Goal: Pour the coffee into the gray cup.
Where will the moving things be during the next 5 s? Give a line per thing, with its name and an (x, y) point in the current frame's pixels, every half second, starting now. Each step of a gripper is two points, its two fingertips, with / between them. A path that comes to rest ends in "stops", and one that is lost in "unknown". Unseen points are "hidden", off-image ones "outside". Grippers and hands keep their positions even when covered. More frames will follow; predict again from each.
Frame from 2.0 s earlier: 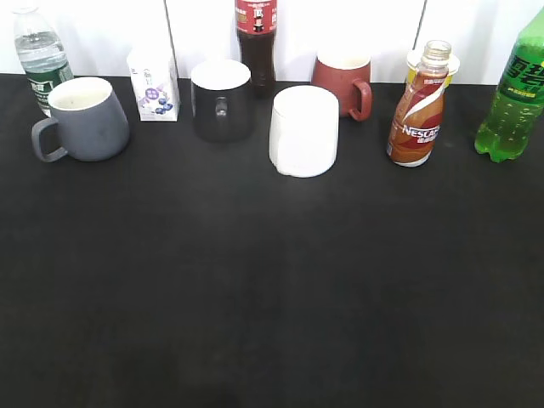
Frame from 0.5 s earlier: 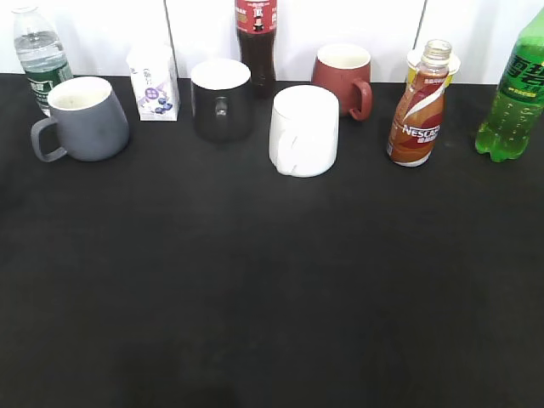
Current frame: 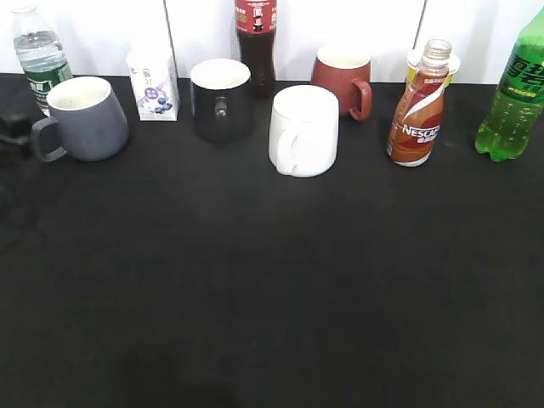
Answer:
gray cup: (85, 120) (83, 120) (75, 121) (88, 120) (139, 118) (178, 128) (189, 134) stops
robot's left gripper: outside/(27, 128) (20, 144)/(52, 145) (16, 127)/(37, 125) (38, 118)/(43, 118) (56, 81)/(61, 82) (151, 98)/(156, 101) stops
robot's right gripper: outside outside outside outside outside outside outside (475, 95)/(527, 93) (423, 112)/(470, 109) (399, 128)/(444, 123) (390, 119)/(427, 114)

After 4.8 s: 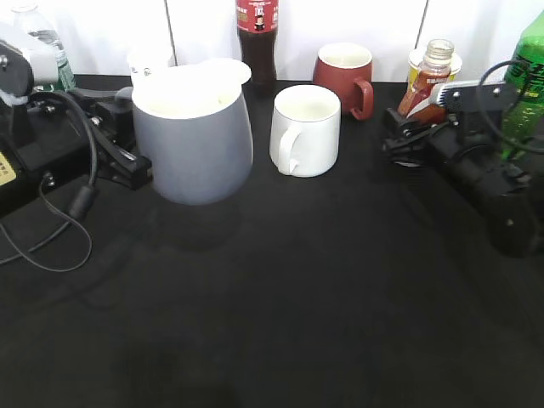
gray cup: (189, 134) (189, 134) (204, 161) (219, 192) (231, 226) (230, 209) (230, 197) (230, 197) (230, 196) (232, 205) (232, 205)
brown Nescafe coffee bottle: (420, 109) (419, 109) (421, 81) (417, 60) (383, 68) (330, 55) (314, 56) (310, 59) (306, 62) (306, 69) (306, 68)
robot's left gripper: (151, 100)/(155, 102) (151, 100)/(155, 102) (163, 107)/(167, 109) (192, 133)/(195, 136) (218, 160)/(221, 165) (214, 149)/(217, 153) (209, 142)/(212, 146) (207, 138)/(210, 141) (212, 142)/(215, 145) stops
robot's right gripper: (391, 120)/(434, 114) (392, 122)/(429, 114) (419, 75)/(467, 61) (366, 91)/(411, 66) (350, 93)/(390, 56) (296, 84)/(330, 37) (300, 83)/(321, 24) (293, 84)/(310, 22) (289, 80)/(300, 17) (291, 80)/(297, 17) (290, 74)/(295, 11)

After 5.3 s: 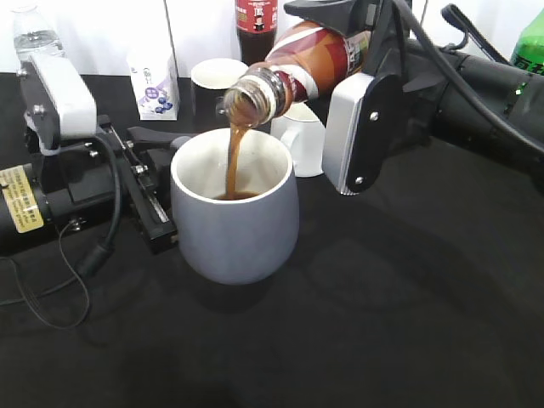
brown Nescafe coffee bottle: (306, 66) (305, 65) (305, 66) (304, 67) (304, 68) (304, 68) (303, 68) (303, 69) (303, 69) (302, 64) (303, 54)

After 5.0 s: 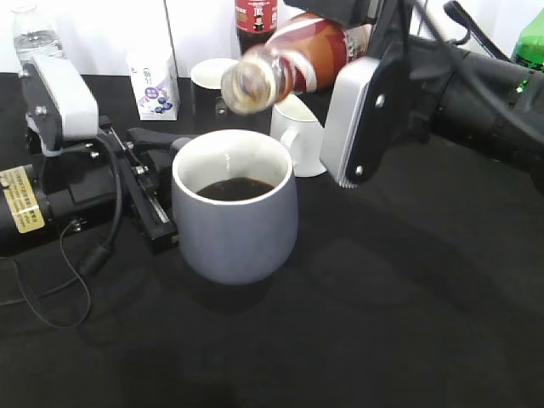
gray cup: (232, 205) (201, 151) (75, 118) (81, 116) (87, 118) stops
brown Nescafe coffee bottle: (302, 56) (318, 32) (325, 21) (326, 18) (326, 18) (337, 12) (392, 12) (452, 45) (418, 108) (416, 109) (413, 110)
robot's left gripper: (214, 144)/(217, 148) (156, 105)/(161, 108) (6, 97)/(11, 98) (46, 110)/(50, 110) (41, 113)/(59, 115) (23, 112)/(43, 114) (41, 133)/(62, 138) (115, 130)/(135, 139) (120, 137)/(140, 147) (120, 138)/(140, 148) (63, 234)/(84, 242)
robot's right gripper: (283, 69)/(294, 4) (270, 60)/(307, 15) (277, 49)/(317, 8) (278, 48)/(318, 8) (278, 48)/(318, 8) (286, 37)/(329, 2) (358, 3)/outside (403, 84)/(445, 77) (383, 119)/(424, 112) (399, 114)/(448, 106) (433, 217)/(484, 208)

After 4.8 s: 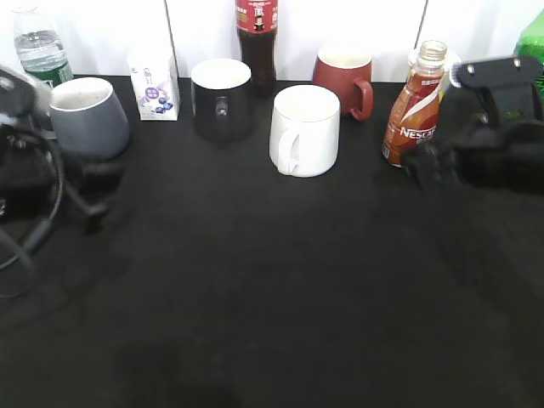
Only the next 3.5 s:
robot's left gripper: (94, 175)/(113, 185) outside/(20, 283) outside outside outside outside outside outside
robot's right gripper: (411, 166)/(459, 157) (470, 249)/(526, 239) outside outside outside outside outside outside

